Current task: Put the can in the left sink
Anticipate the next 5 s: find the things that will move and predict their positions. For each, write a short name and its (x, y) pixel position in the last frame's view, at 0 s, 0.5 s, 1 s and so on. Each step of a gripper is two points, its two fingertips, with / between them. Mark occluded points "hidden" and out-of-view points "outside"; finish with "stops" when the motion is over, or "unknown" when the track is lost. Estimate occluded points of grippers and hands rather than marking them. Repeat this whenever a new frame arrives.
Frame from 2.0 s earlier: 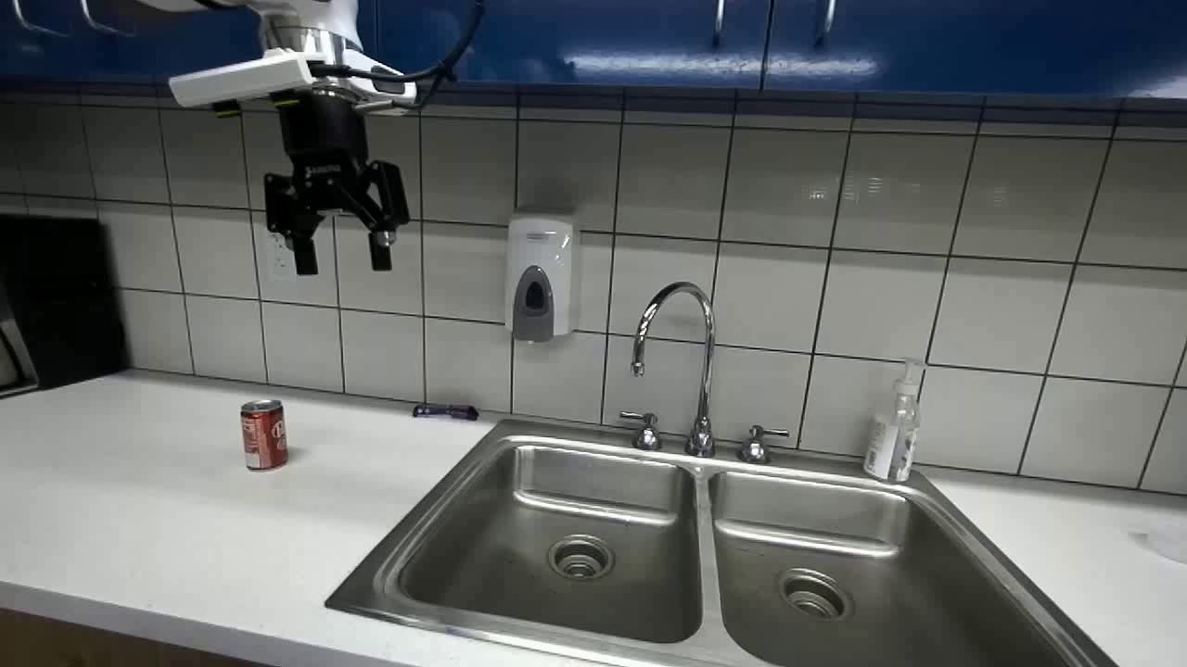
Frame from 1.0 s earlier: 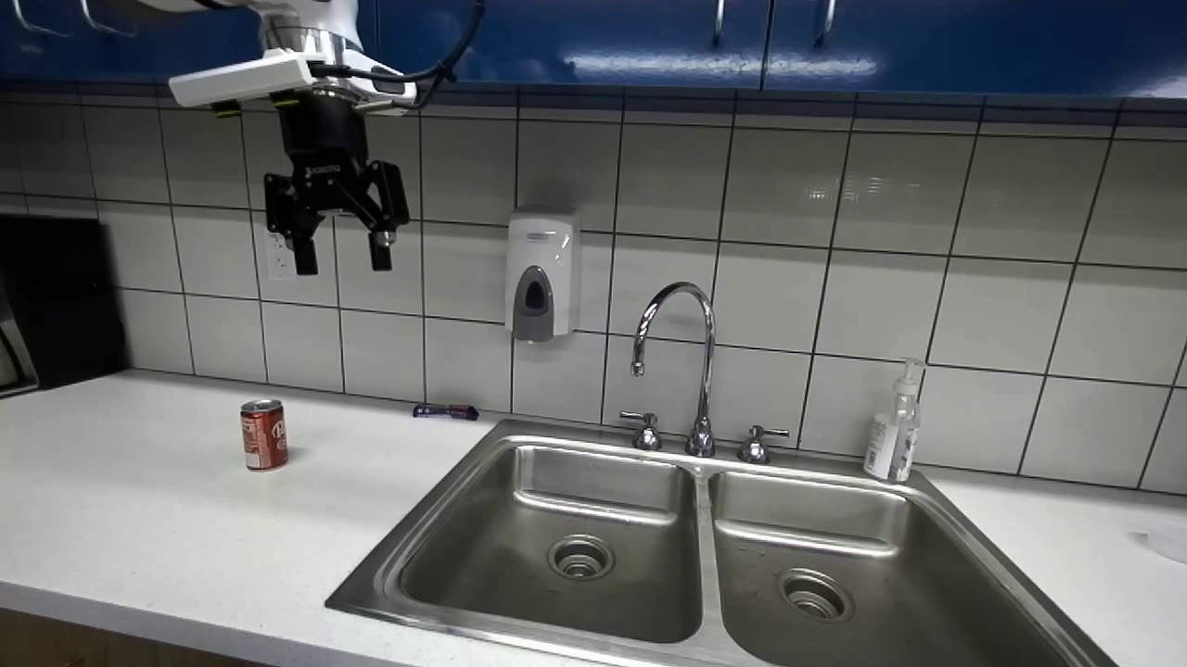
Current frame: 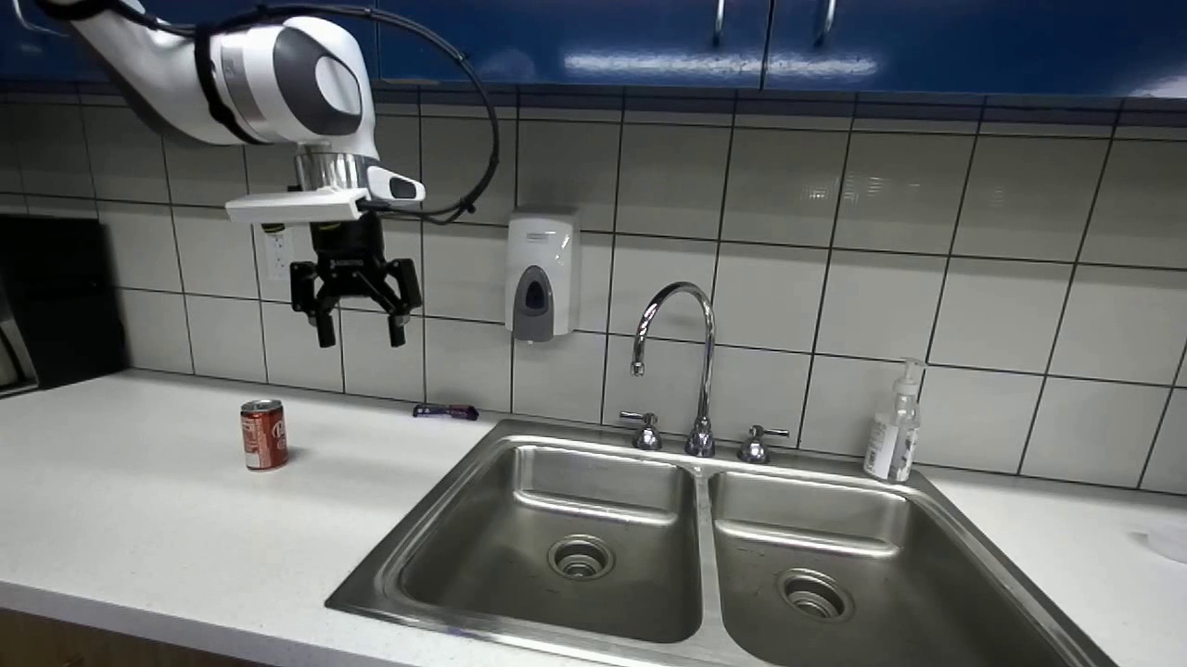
gripper: (398, 345)/(331, 347) (371, 390)/(305, 393) (351, 405)/(286, 408) (331, 378)/(268, 381) (313, 386)/(251, 389) (295, 396)/(233, 399) (294, 411)/(232, 413) (294, 424)/(233, 427) stops

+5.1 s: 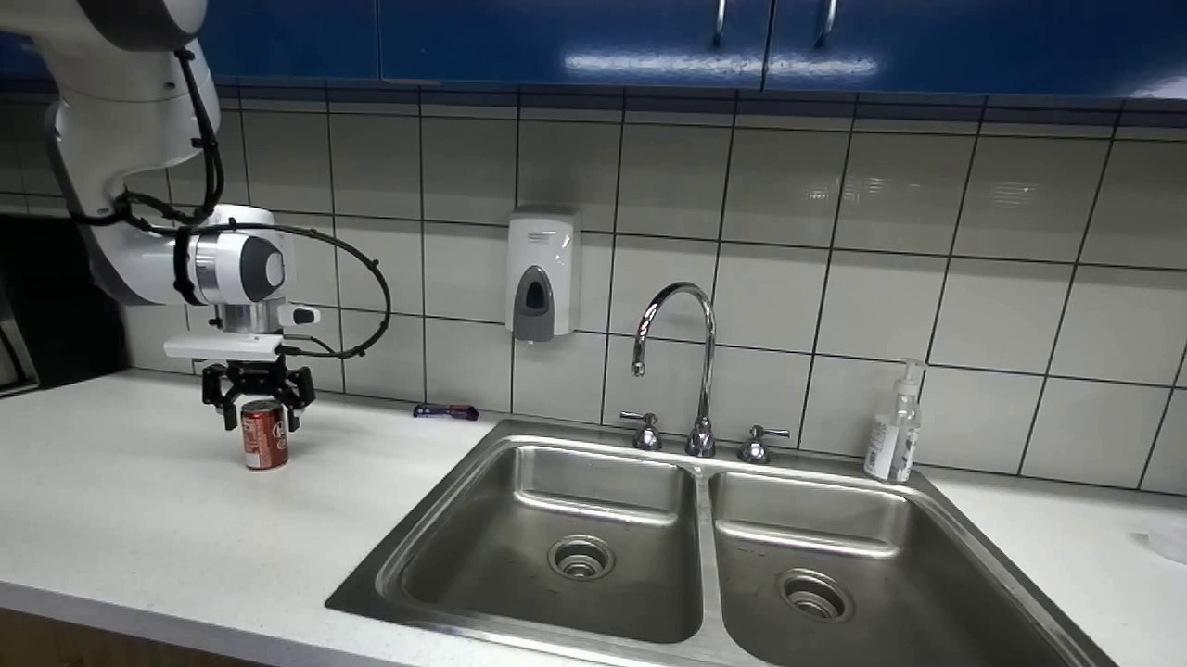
red soda can: (263, 435) (263, 435) (263, 433) (262, 419) (293, 429) (387, 447) (471, 474) (529, 514) (536, 546) (542, 571) (542, 569)
gripper: (293, 429)/(233, 430) (287, 432)/(243, 432) (284, 431)/(245, 431) (284, 417)/(243, 417) (310, 425)/(267, 426) (419, 444)/(373, 445) (496, 472)/(449, 472) (554, 512)/(509, 514) (568, 550)/(527, 553) (561, 566)/(522, 568) (561, 564)/(519, 565)

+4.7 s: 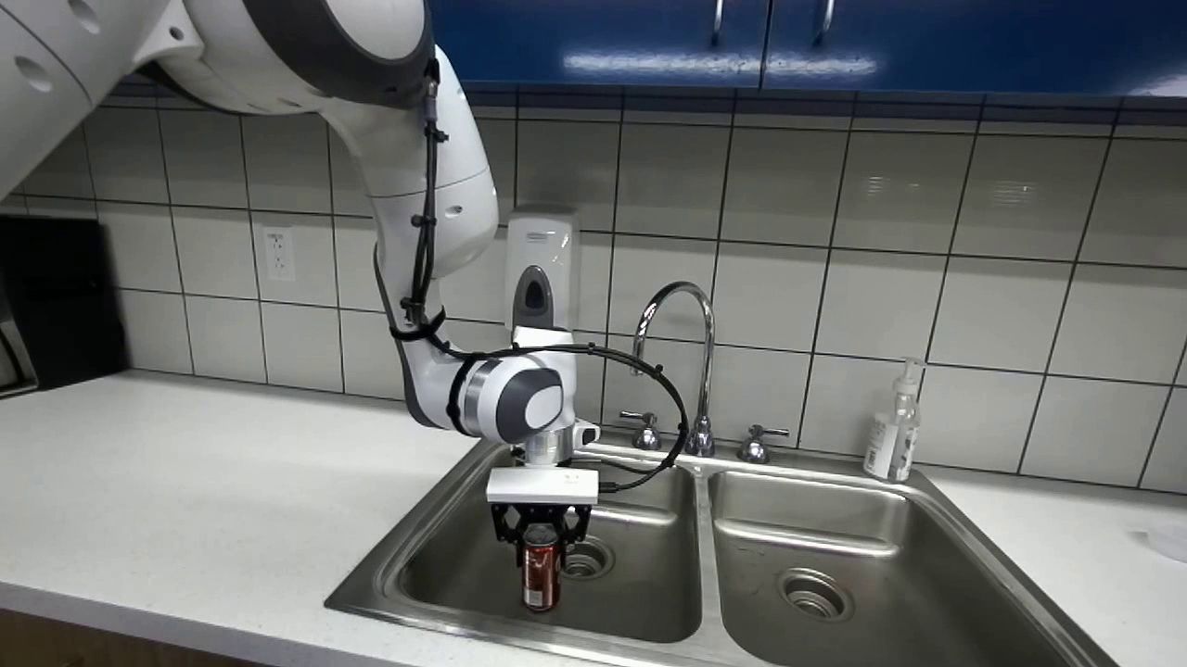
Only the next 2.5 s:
gripper: (560, 565)/(521, 566) (569, 559)/(512, 561) (576, 520)/(518, 525) (519, 449)/(458, 458) (395, 432)/(329, 435) (289, 437)/(218, 433)

